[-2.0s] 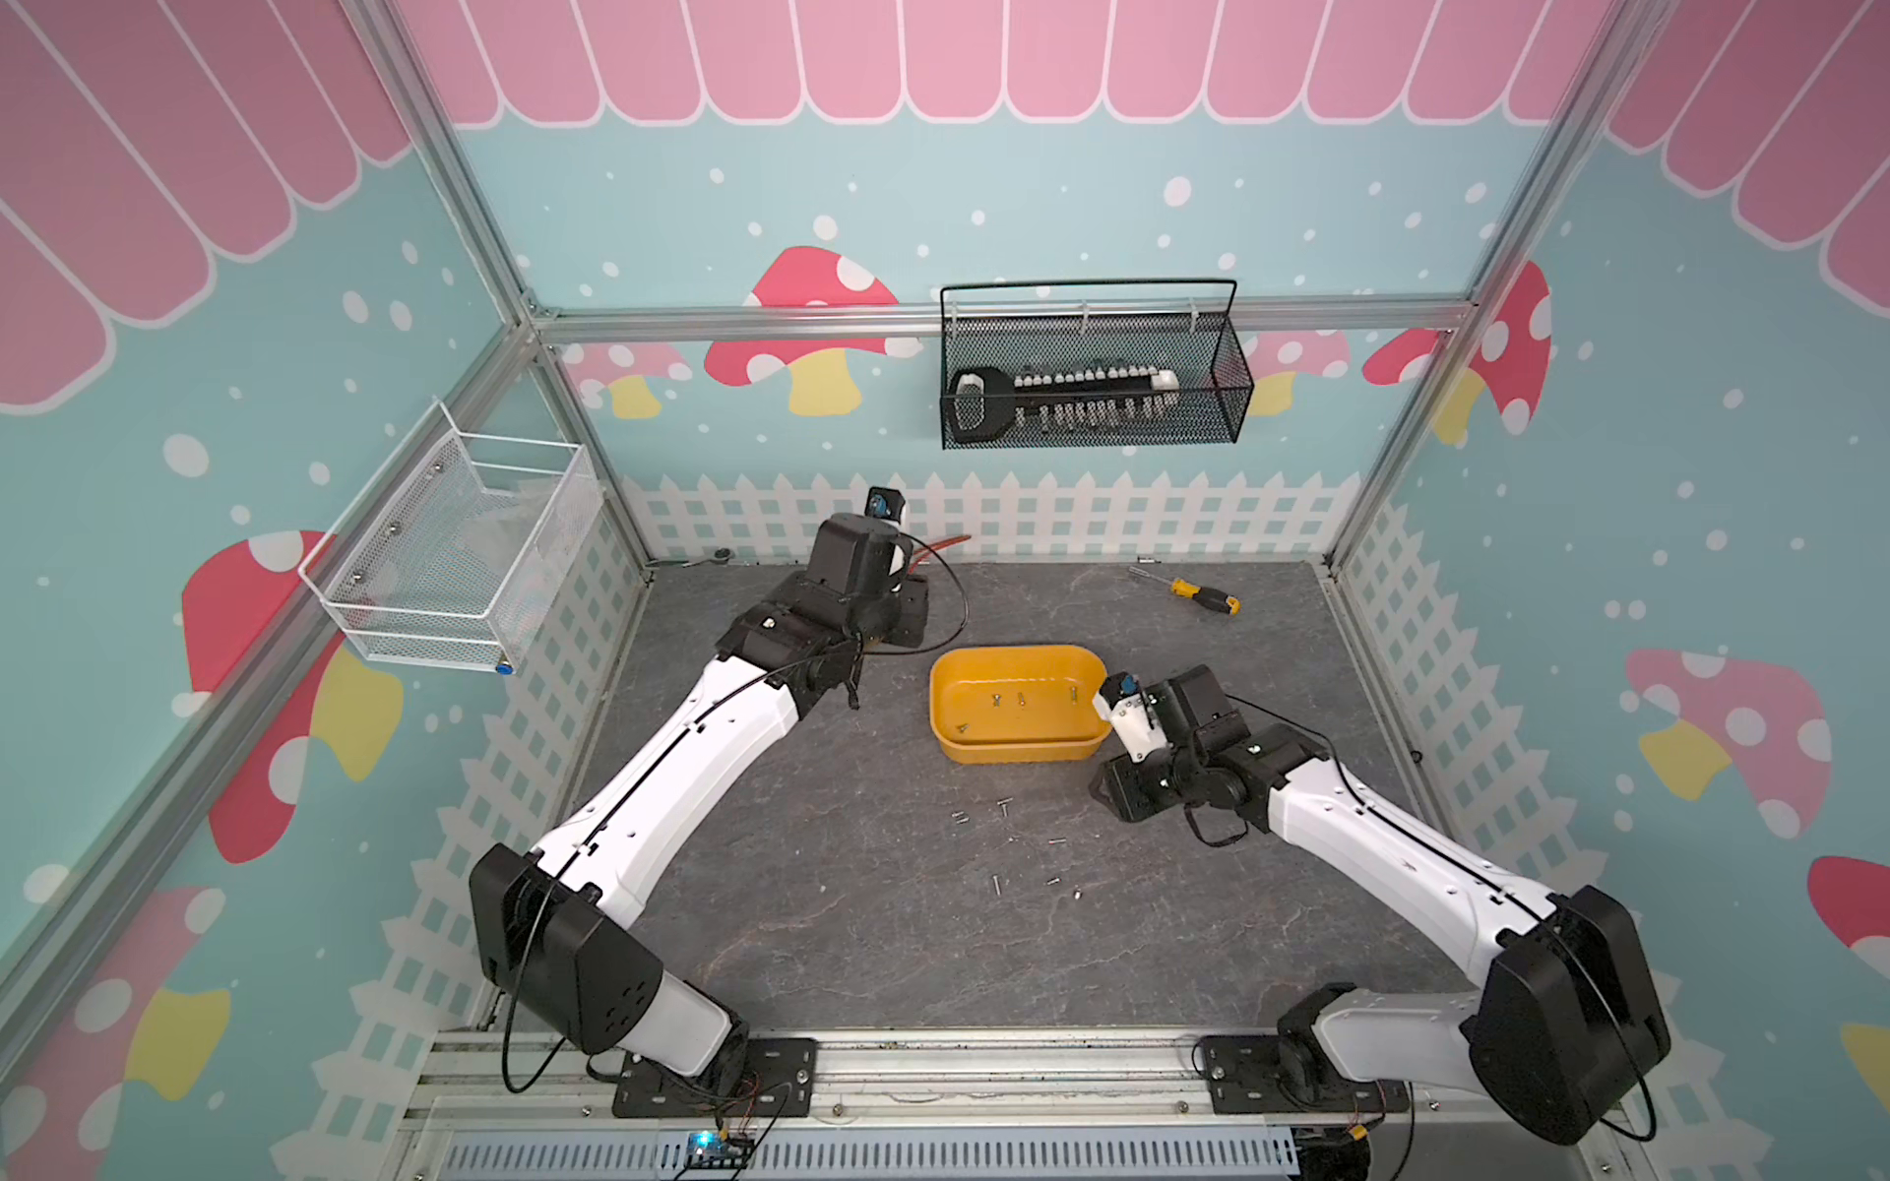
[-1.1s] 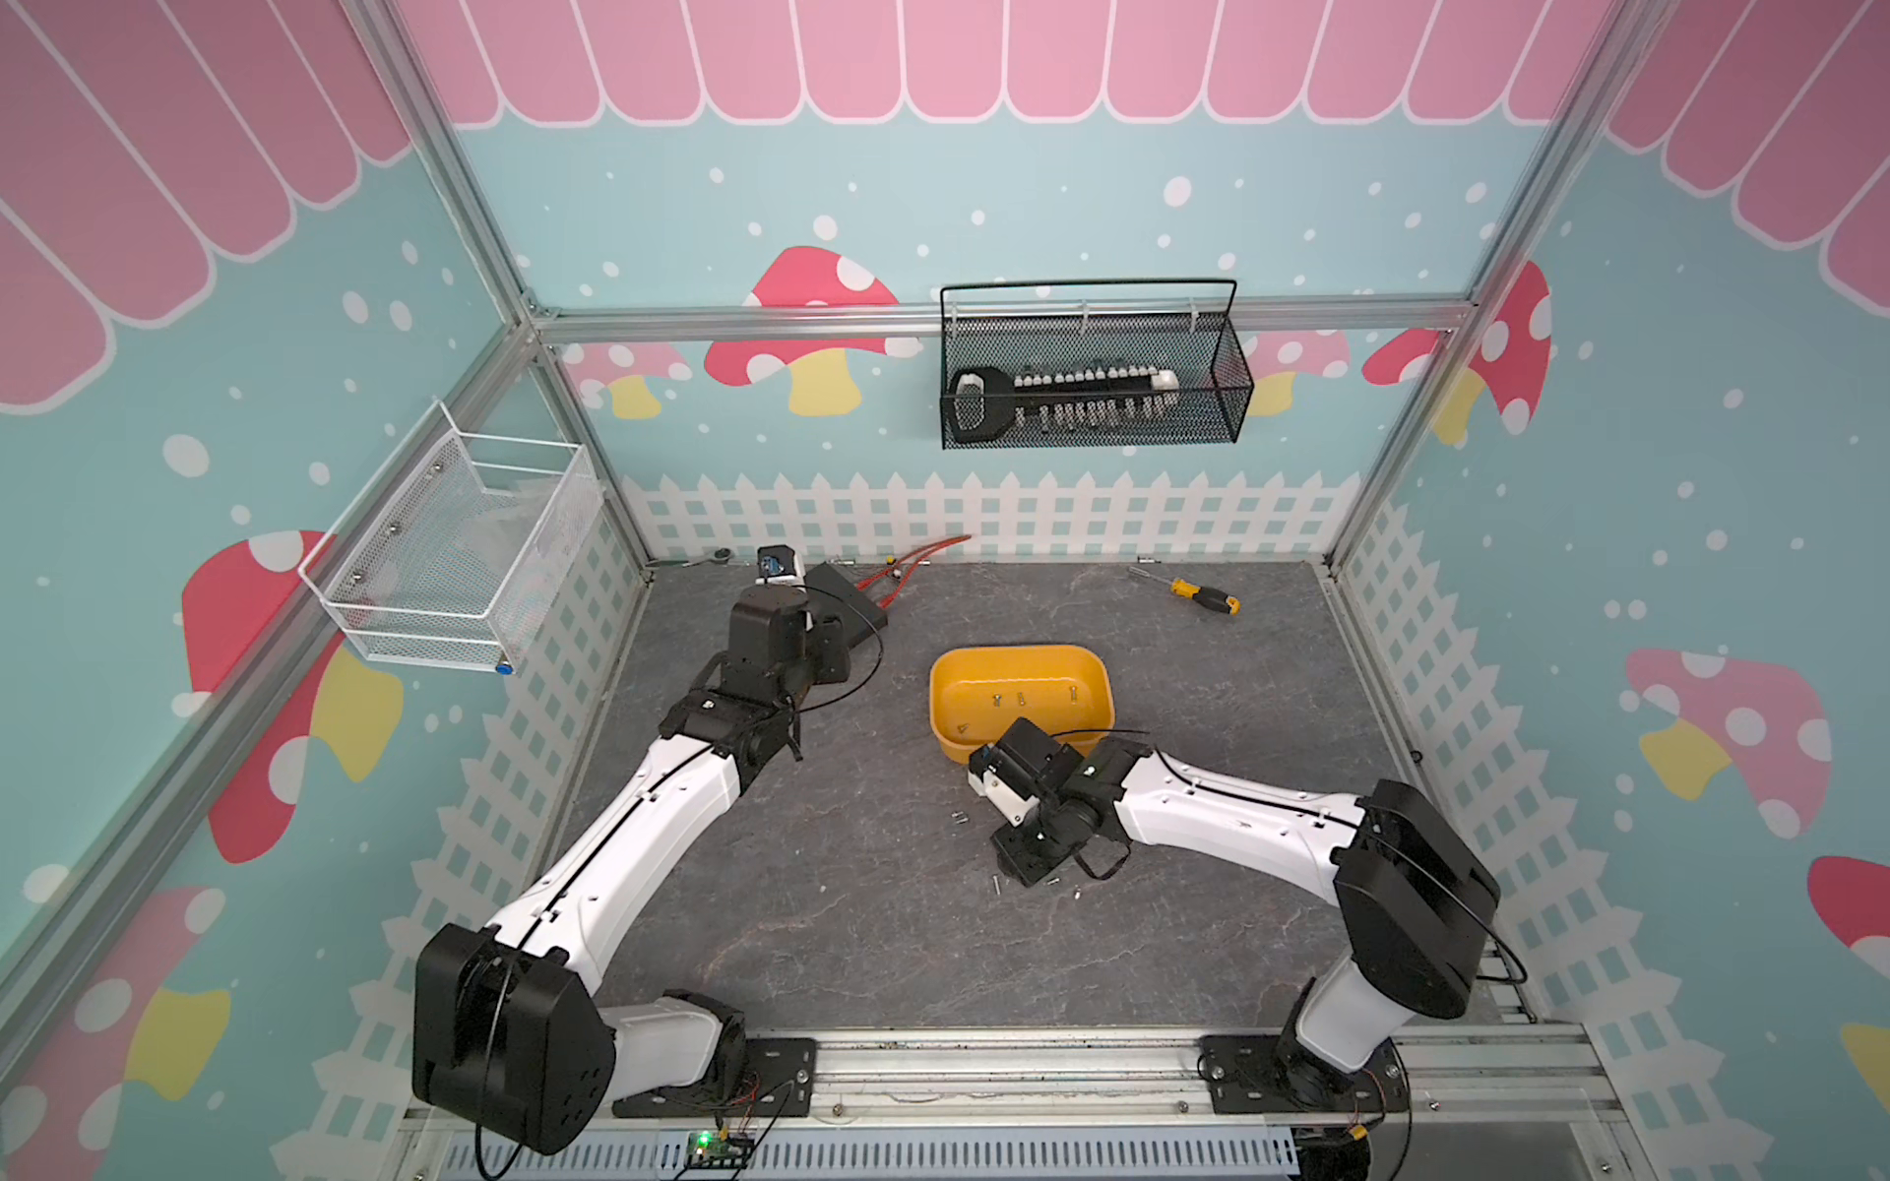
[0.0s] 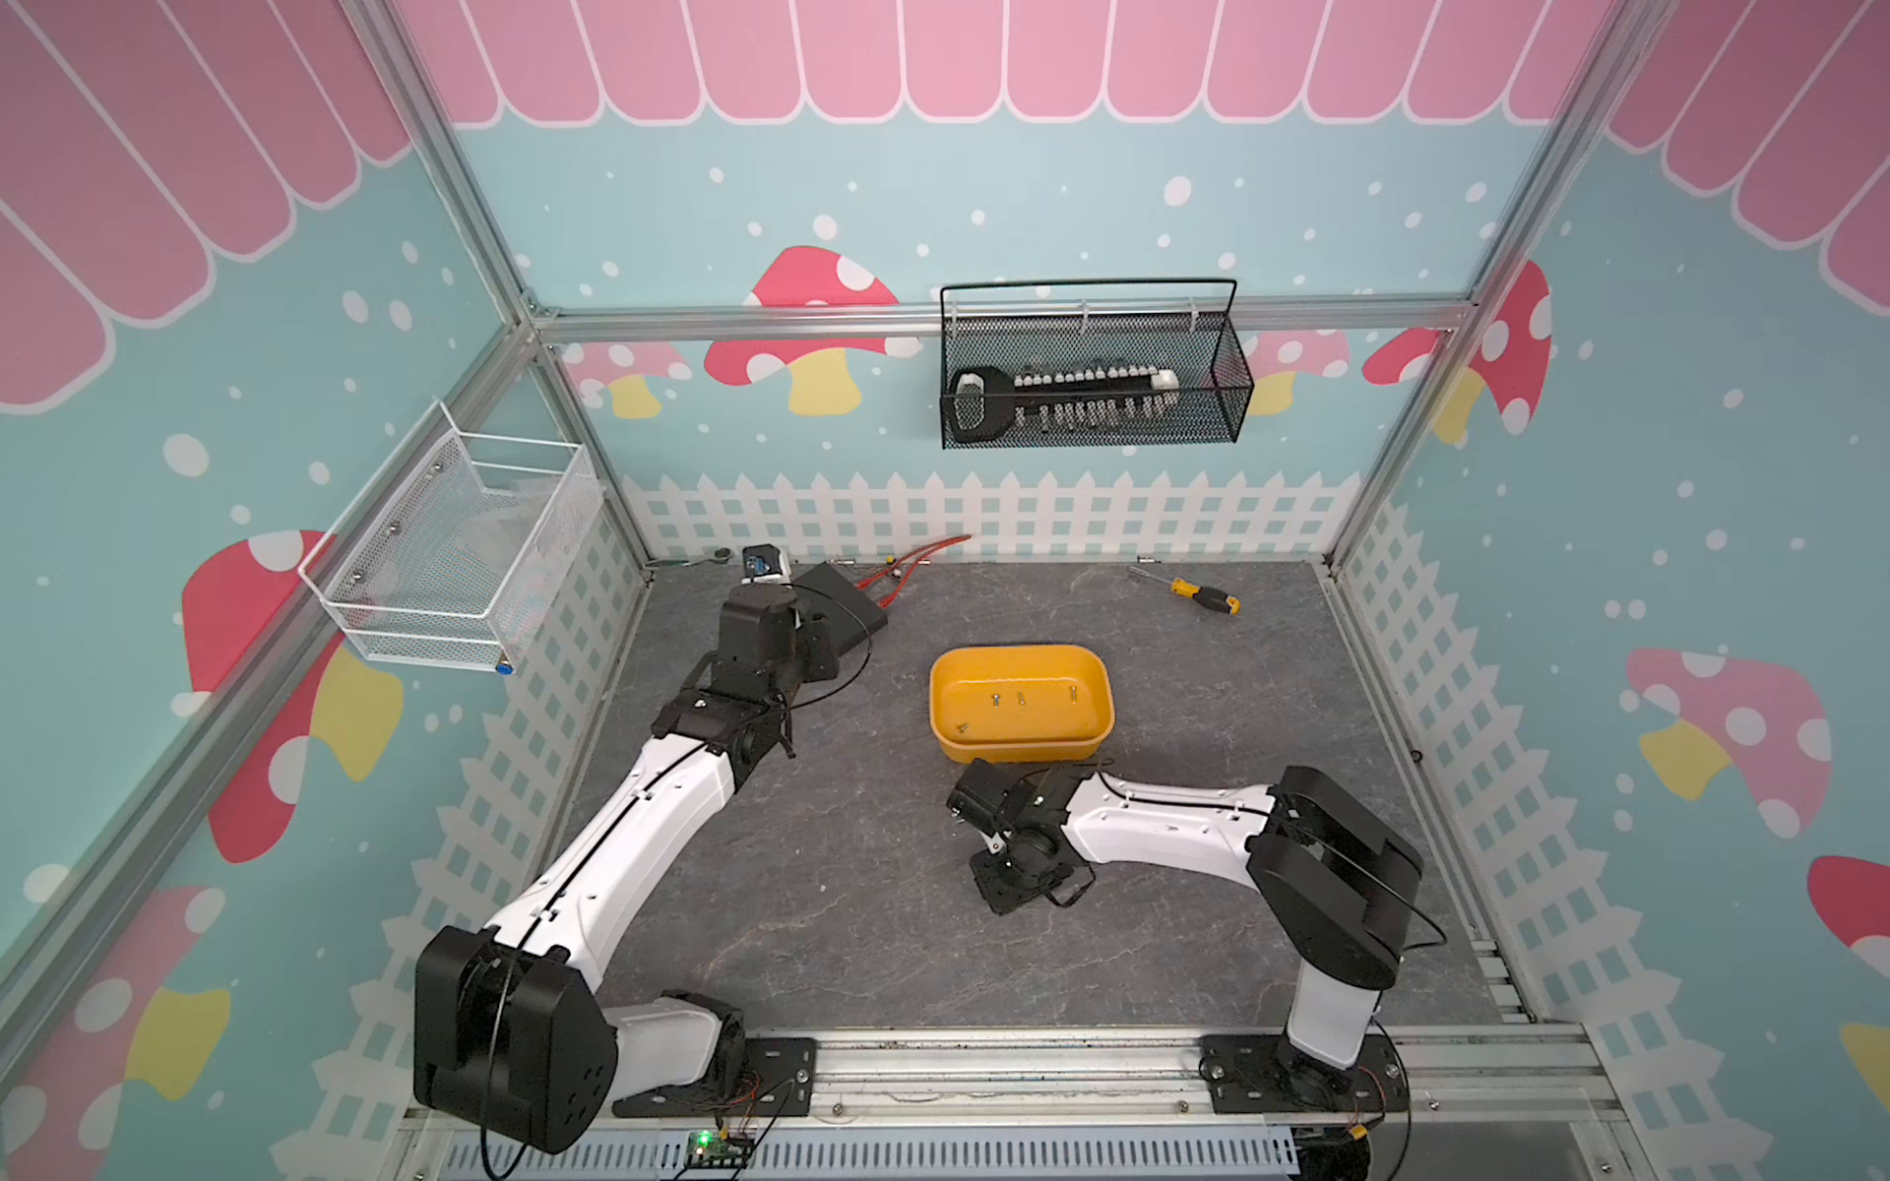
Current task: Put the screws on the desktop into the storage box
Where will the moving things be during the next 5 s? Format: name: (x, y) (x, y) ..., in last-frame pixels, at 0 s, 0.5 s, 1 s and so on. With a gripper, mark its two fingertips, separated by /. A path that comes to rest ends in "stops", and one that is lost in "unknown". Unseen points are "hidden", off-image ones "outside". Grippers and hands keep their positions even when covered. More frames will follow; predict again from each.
left gripper: (806, 667)/(827, 670) (806, 667)/(827, 670) (803, 667)/(824, 670) (803, 667)/(823, 670) (800, 667)/(821, 670) (800, 667)/(821, 670) (800, 667)/(821, 670) (800, 667)/(821, 670) (804, 668)/(825, 671) (888, 707)/(897, 716) (1023, 789)/(1013, 806)
right gripper: (1001, 895)/(986, 877) (998, 889)/(989, 880) (990, 882)/(988, 879) (1000, 857)/(997, 854) (1021, 755)/(1018, 752) (1029, 706)/(1026, 703) (1031, 688)/(1028, 685) (1034, 701)/(1029, 696) (1042, 678)/(1033, 667) (1090, 635)/(1091, 624) (1173, 634)/(1188, 628)

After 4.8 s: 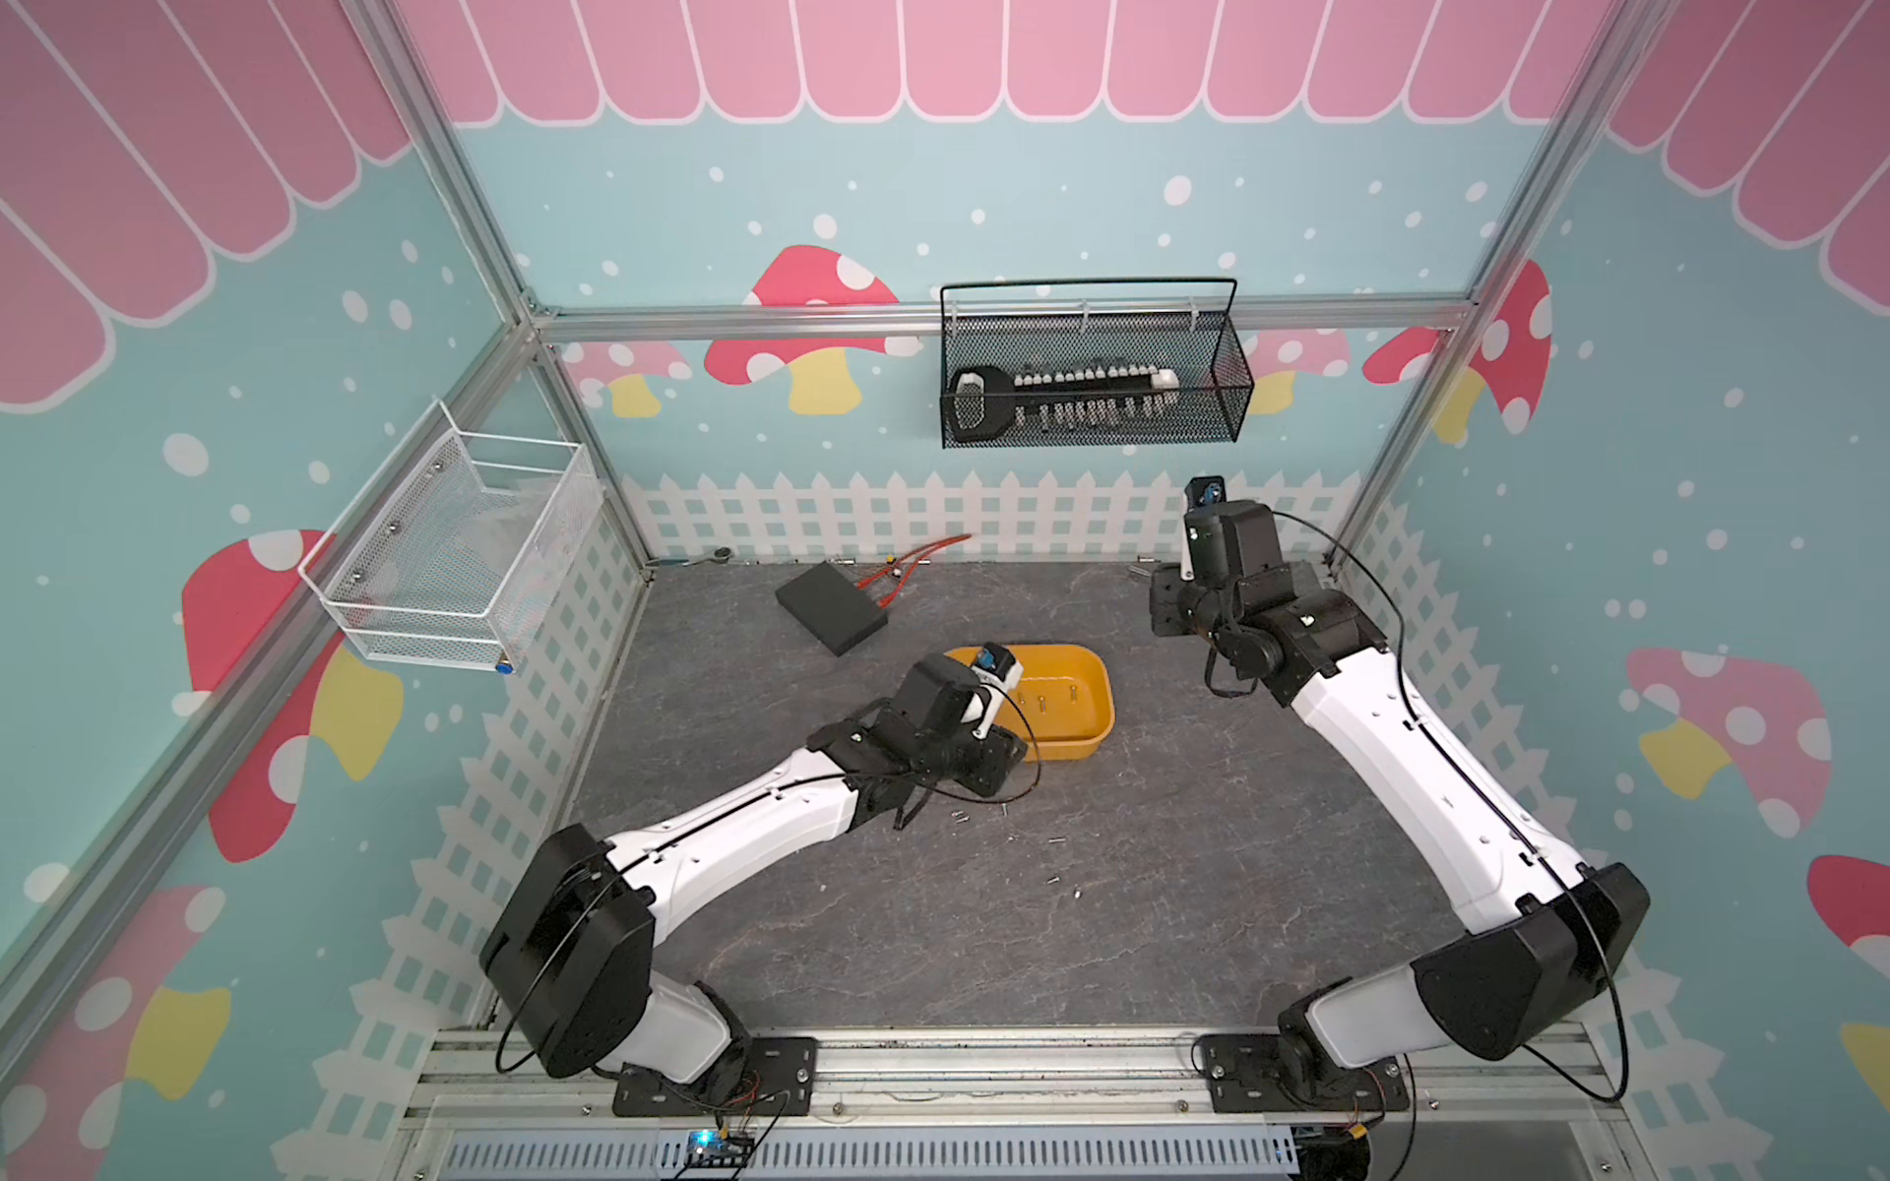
left gripper: (1007, 762)/(998, 779) (1046, 831)/(1035, 846) (1056, 842)/(1044, 857) (1063, 840)/(1051, 854) (1064, 840)/(1056, 852) (1063, 843)/(1059, 849) (1063, 836)/(1060, 839) (1061, 795)/(1058, 798) (1049, 739)/(1046, 742) (1045, 707)/(1042, 710) (1051, 712)/(1048, 715)
right gripper: (1158, 626)/(1172, 620) (1197, 646)/(1212, 640) (1203, 653)/(1218, 648) (1204, 657)/(1218, 651) (1207, 660)/(1221, 654) (1208, 661)/(1223, 655) (1208, 661)/(1223, 655) (1206, 662)/(1221, 656) (1198, 667)/(1211, 659) stops

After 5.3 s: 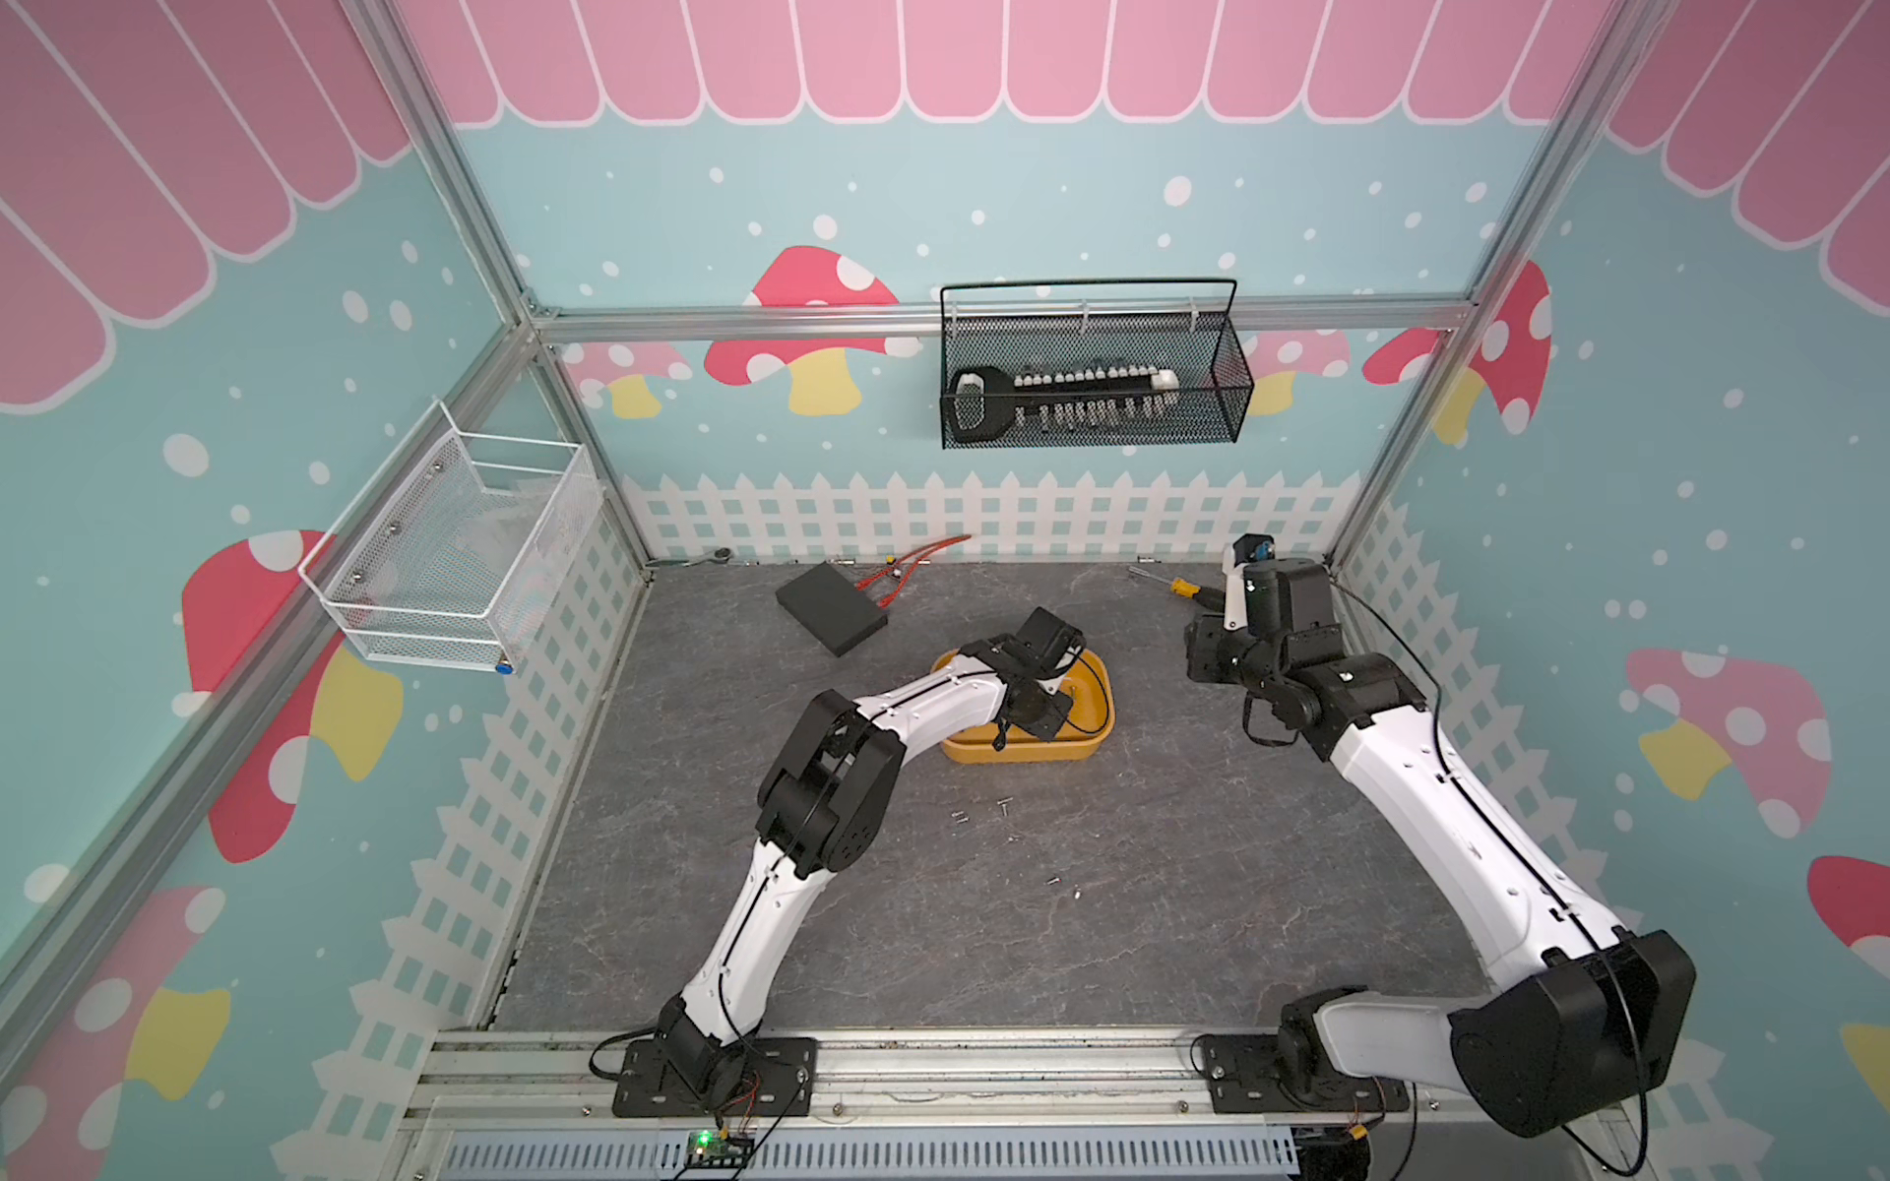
left gripper: (1051, 712)/(1048, 715) (1054, 706)/(1045, 717) (970, 629)/(986, 635) (883, 655)/(901, 661) (882, 664)/(900, 670) (879, 664)/(897, 670) (877, 664)/(894, 670) (874, 664)/(892, 670) (874, 664)/(892, 670) (869, 664)/(887, 670) (845, 663)/(862, 668)
right gripper: (1190, 670)/(1202, 661) (1187, 673)/(1199, 664) (1149, 730)/(1139, 713) (1103, 864)/(1088, 847) (1095, 908)/(1080, 890) (1091, 903)/(1077, 885) (1083, 899)/(1072, 883) (1076, 892)/(1072, 887) (1075, 883)/(1072, 880) (1064, 850)/(1061, 847) (1011, 743)/(1008, 740)

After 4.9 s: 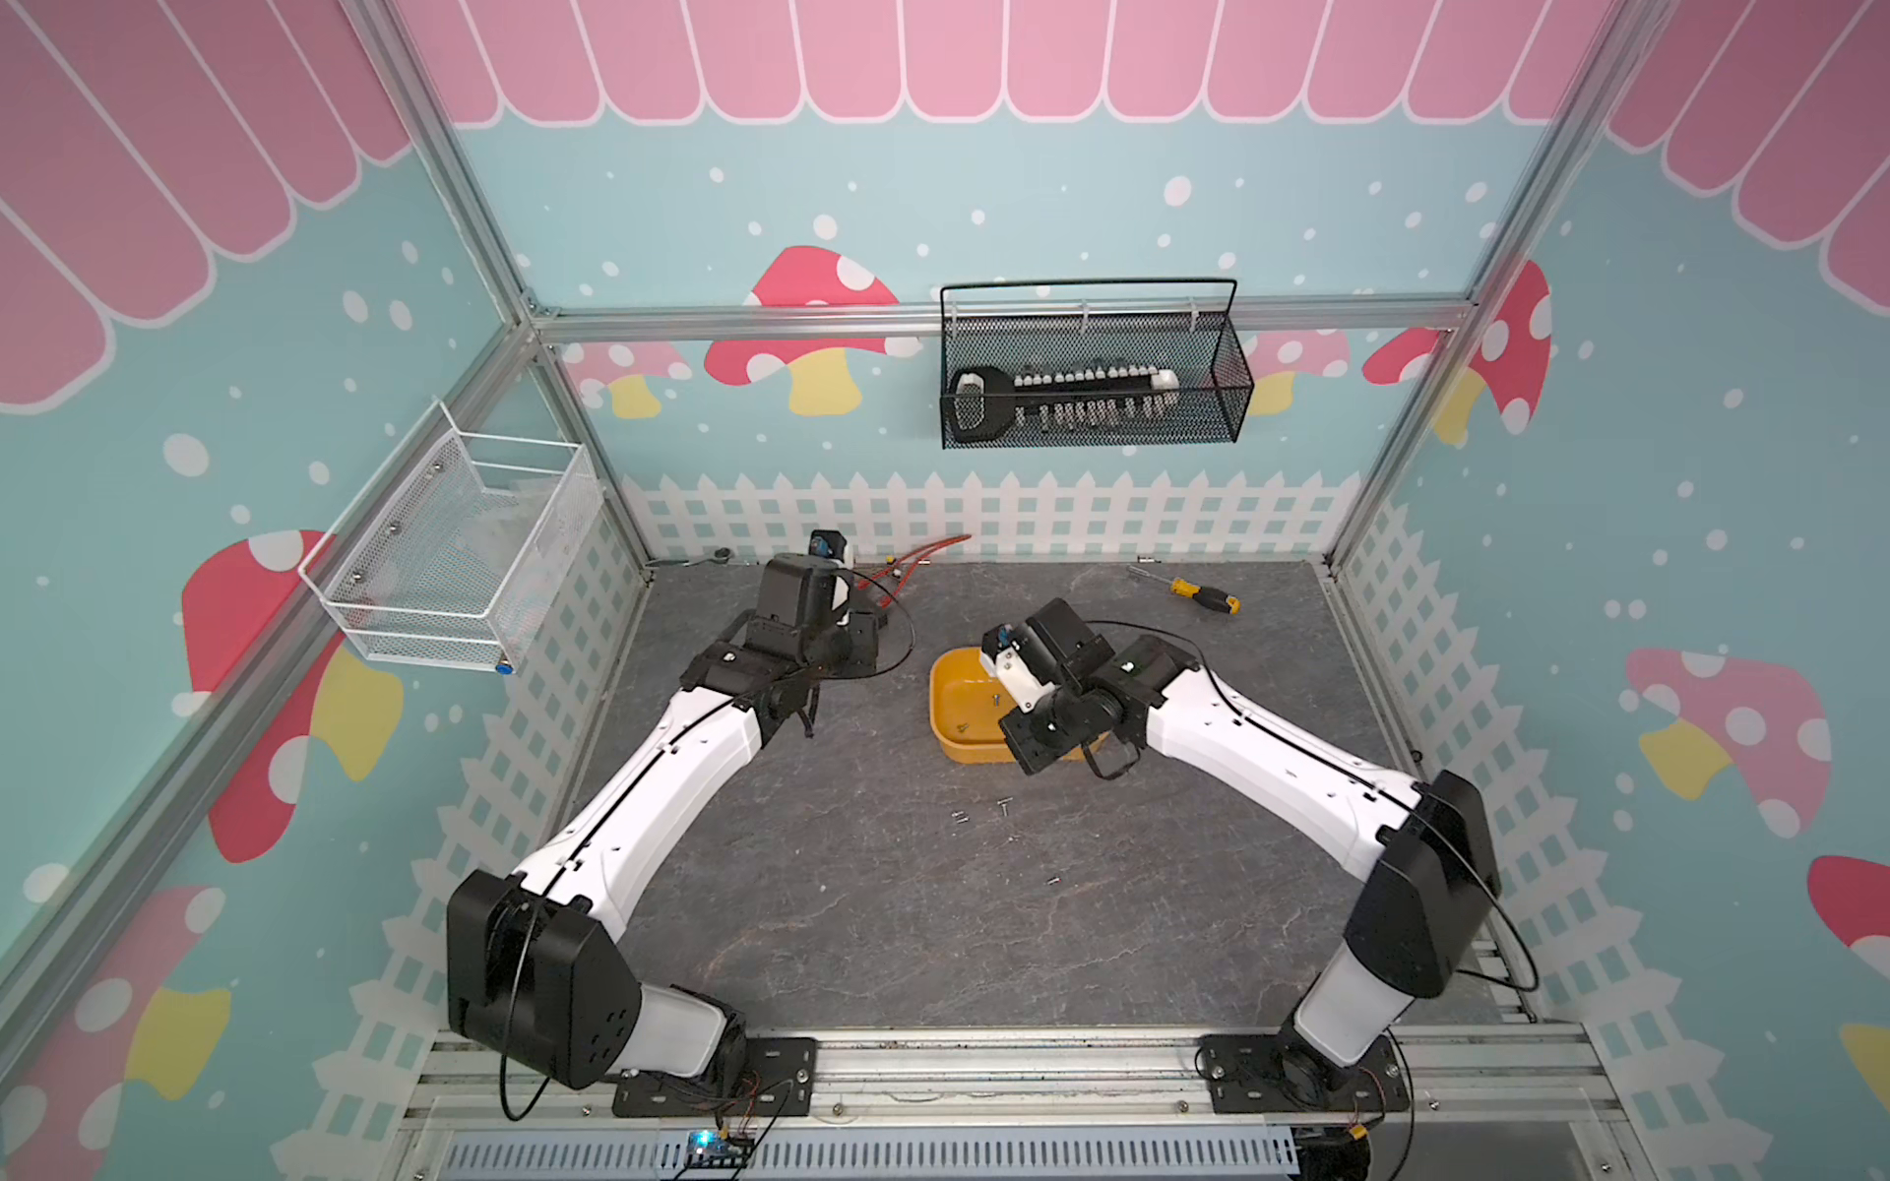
left gripper: (850, 661)/(868, 667) (821, 667)/(839, 670) (821, 670)/(839, 673) (821, 670)/(839, 673) (821, 670)/(839, 673) (886, 713)/(894, 722) (1001, 793)/(991, 811) (1055, 865)/(1043, 883) (1058, 885)/(1043, 899) (1062, 877)/(1047, 892) (1059, 872)/(1049, 885)
right gripper: (1022, 756)/(1019, 753) (966, 691)/(963, 688) (961, 697)/(958, 694) (964, 704)/(960, 699) (967, 702)/(958, 691) (1033, 674)/(1022, 660) (1141, 641)/(1132, 623) (1170, 662)/(1161, 644) stops

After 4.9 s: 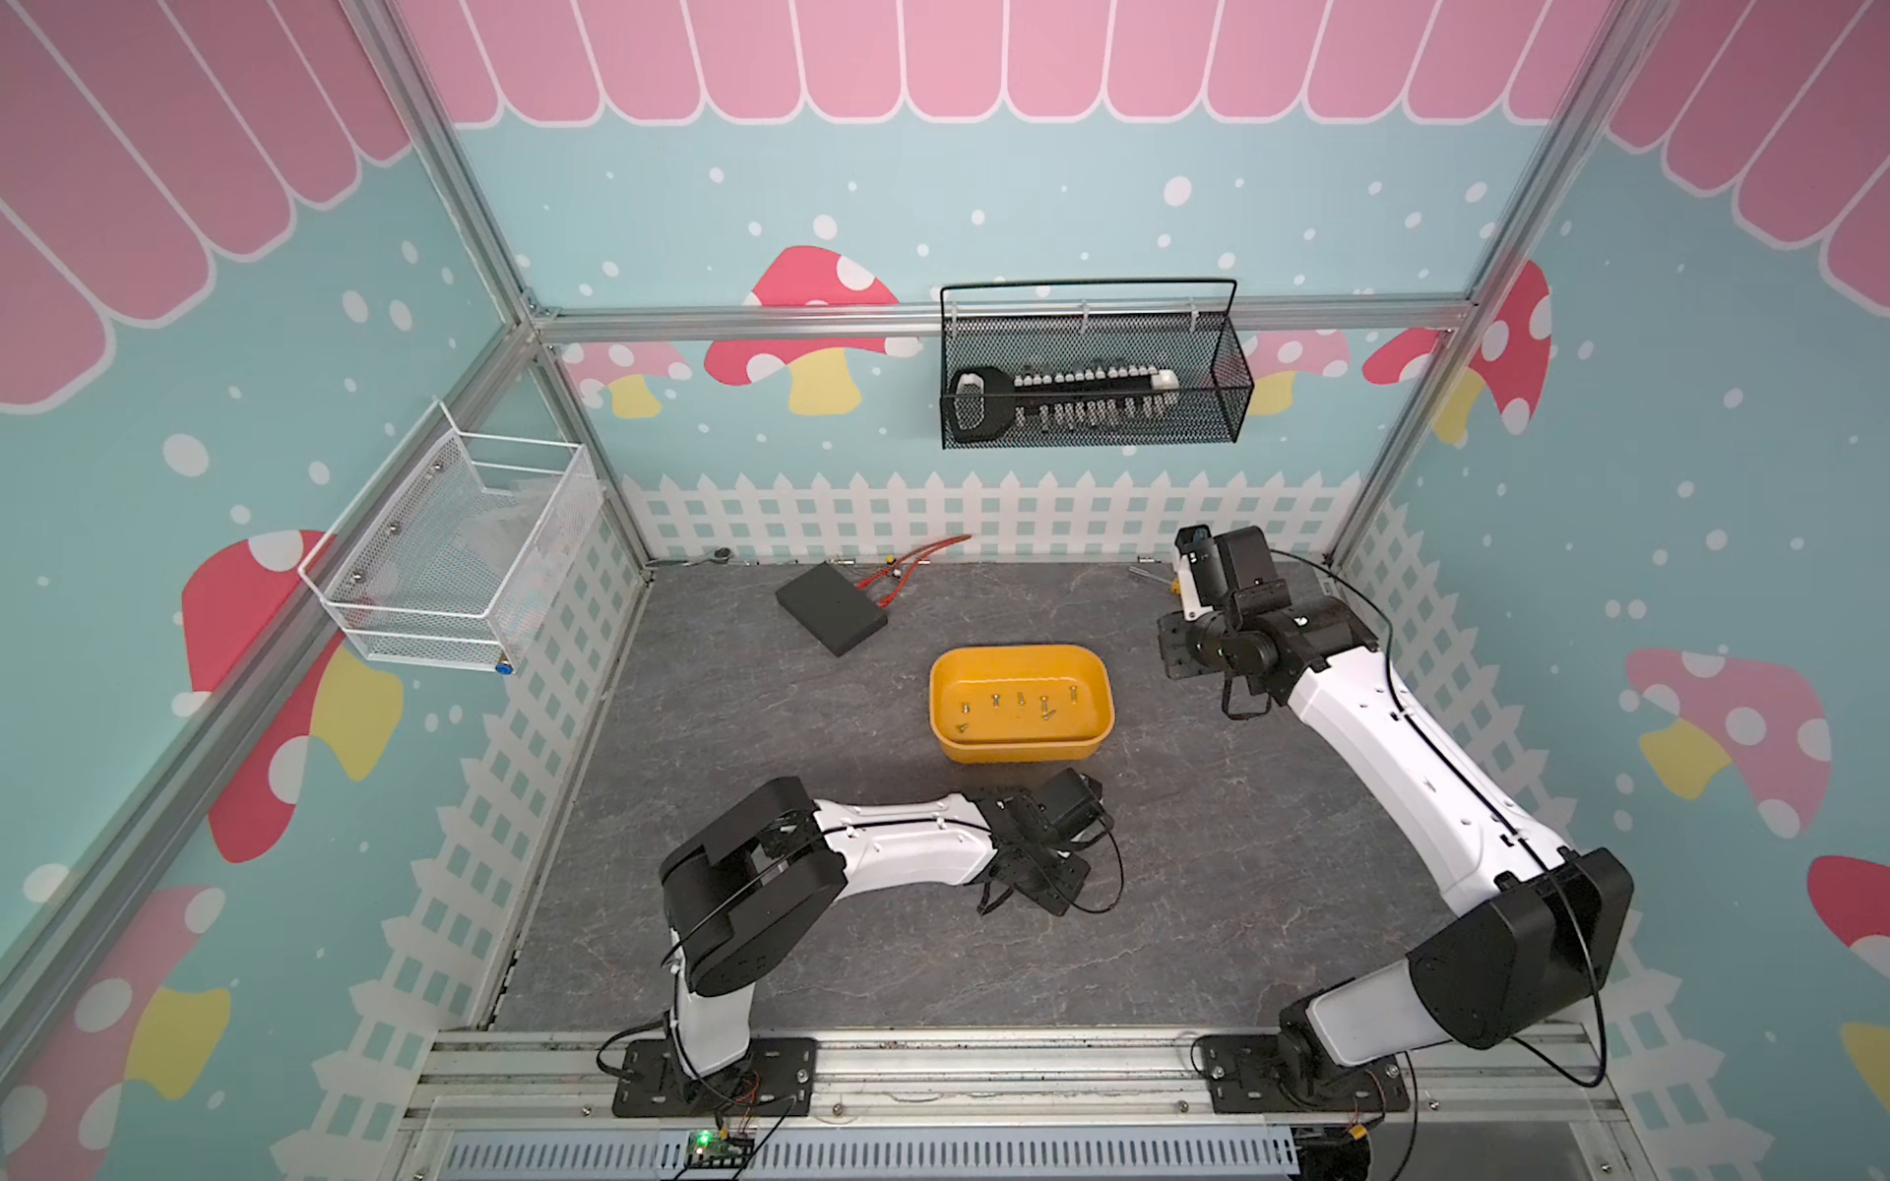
left gripper: (1060, 871)/(1048, 886) (1055, 876)/(1051, 881) (1054, 877)/(1051, 880) (1051, 877)/(1048, 880) (1063, 812)/(1060, 815) (1048, 691)/(1045, 694) (1054, 702)/(1051, 705) (1054, 698)/(1051, 701) stops

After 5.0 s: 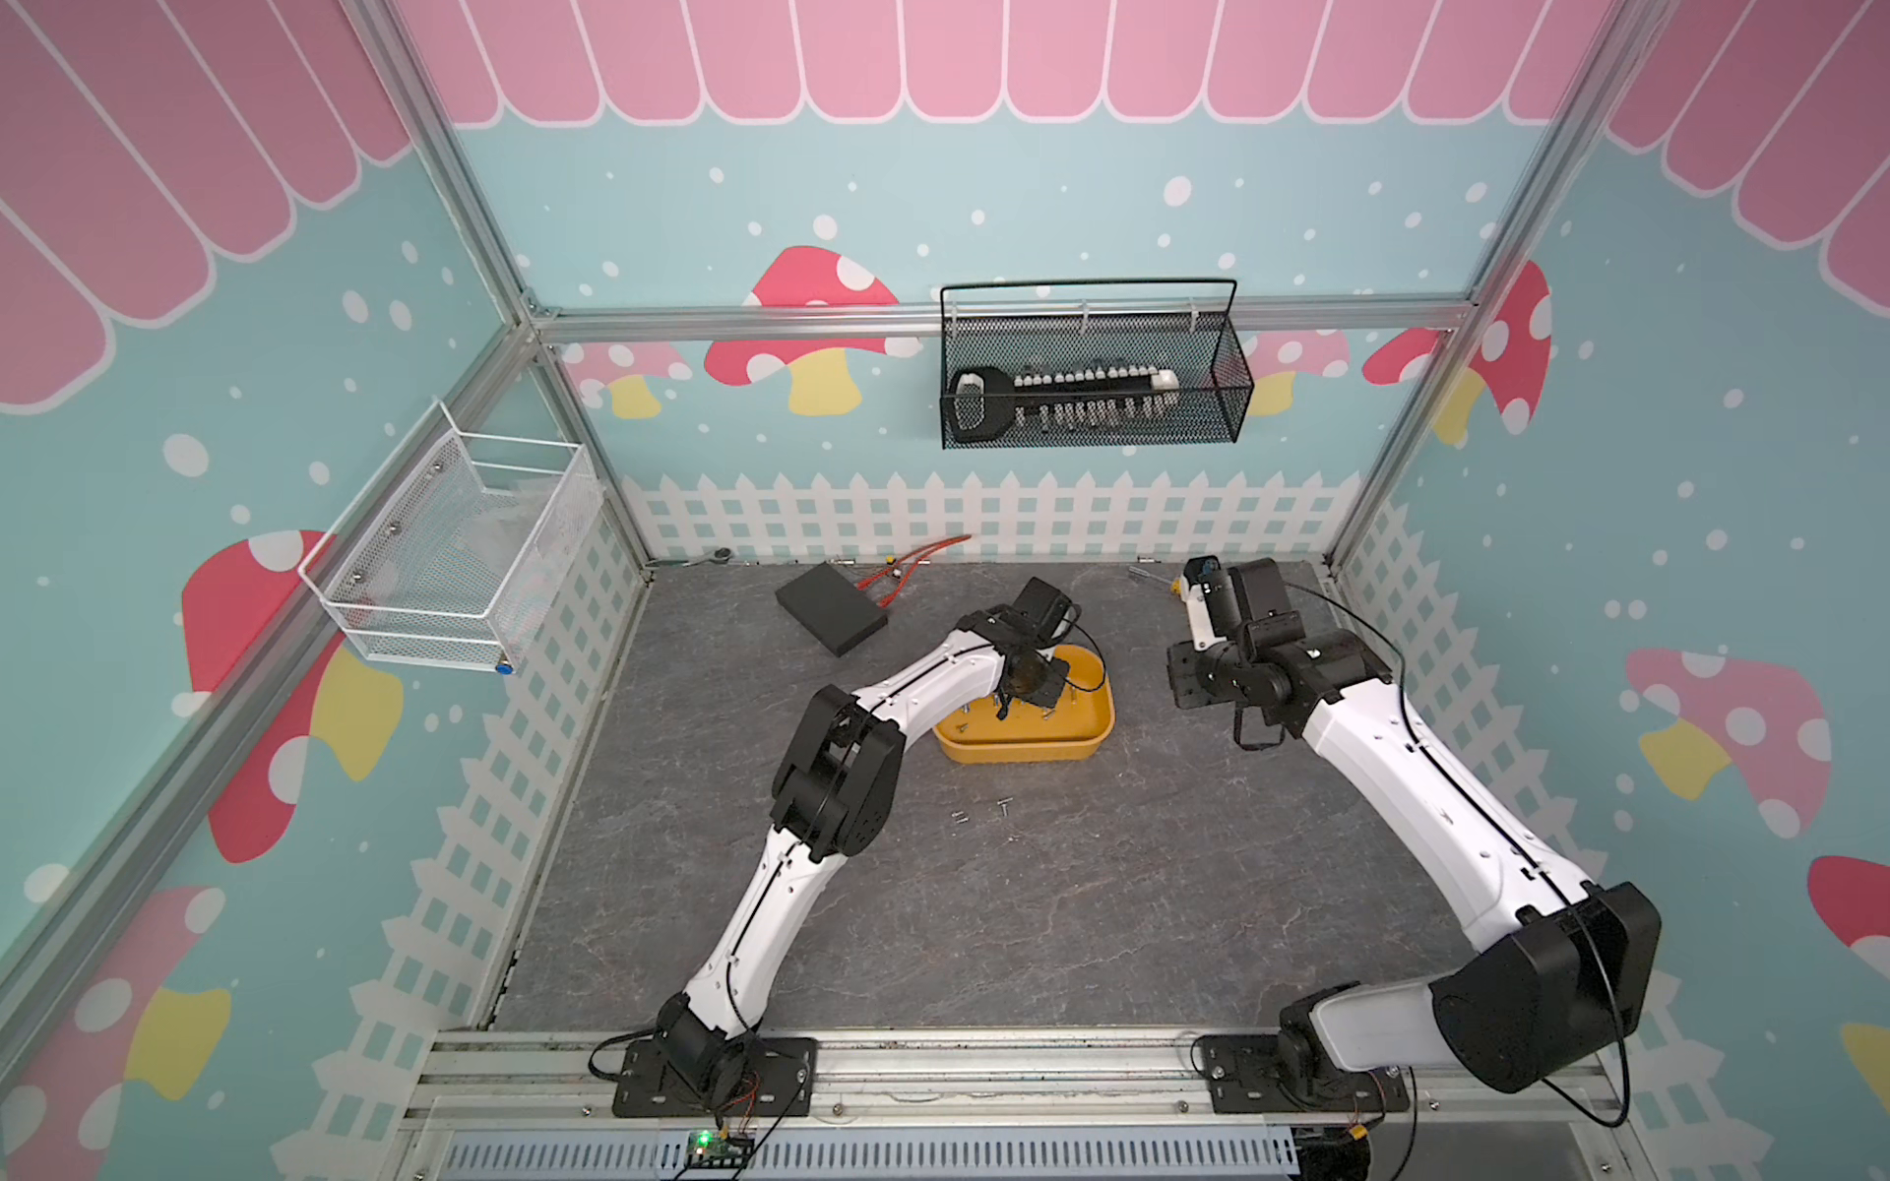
left gripper: (1054, 685)/(1043, 697) (1045, 676)/(1034, 688) (886, 611)/(904, 617) (824, 647)/(842, 653) stops
right gripper: (1178, 697)/(1170, 679) (1178, 700)/(1170, 682) (1043, 824)/(1025, 806) (972, 830)/(951, 815) (963, 824)/(945, 812) (961, 824)/(943, 812) (962, 818)/(945, 808) (966, 809)/(951, 800) stops

